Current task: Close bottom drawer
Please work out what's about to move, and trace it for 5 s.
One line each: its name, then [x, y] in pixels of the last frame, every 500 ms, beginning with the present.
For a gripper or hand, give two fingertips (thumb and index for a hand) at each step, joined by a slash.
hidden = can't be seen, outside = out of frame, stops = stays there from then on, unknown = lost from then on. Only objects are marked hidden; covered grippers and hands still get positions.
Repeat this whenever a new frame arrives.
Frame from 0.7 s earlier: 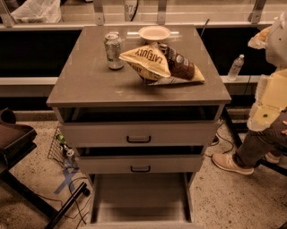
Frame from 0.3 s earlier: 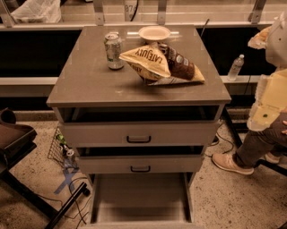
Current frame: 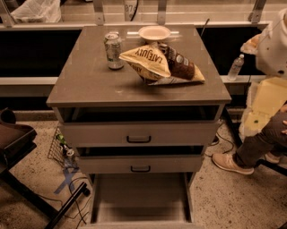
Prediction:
robot gripper with yellow fingers: [242, 50]/[244, 134] [244, 83]/[241, 168] [246, 118]/[233, 193] [246, 141]/[224, 205] [244, 141]/[225, 205] [241, 147]/[221, 208] [235, 159]/[218, 211] [227, 176]/[215, 211] [218, 197]/[213, 213] [213, 218]/[213, 223] [213, 224]/[213, 227]
human hand on the left: [285, 111]/[280, 111] outside outside [285, 111]/[280, 111] [284, 111]/[278, 111] [285, 111]/[281, 111] [284, 111]/[278, 111] [281, 111]/[273, 110] [280, 110]/[273, 109] [280, 109]/[274, 110] [277, 110]/[269, 110]

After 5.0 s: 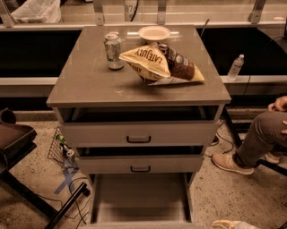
grey drawer with black handle: [141, 202] [141, 202] [141, 202] [141, 202] [141, 202] [141, 201] [141, 198] [141, 191] [141, 185] [141, 181] [141, 177]
robot gripper with yellow fingers: [213, 224]/[213, 227] outside outside outside outside [174, 227]/[173, 227] [169, 227]/[168, 227] [164, 224]/[163, 227] [162, 215]/[161, 219] [160, 206]/[159, 209] [159, 199]/[159, 203]
human hand on the left: [277, 110]/[269, 110] [278, 110]/[272, 109] [281, 110]/[274, 109] [283, 111]/[277, 110] [284, 111]/[278, 111] [285, 111]/[281, 111] [284, 111]/[279, 110] [281, 110]/[275, 110] [281, 110]/[274, 110] [281, 111]/[275, 110] [283, 111]/[278, 110]

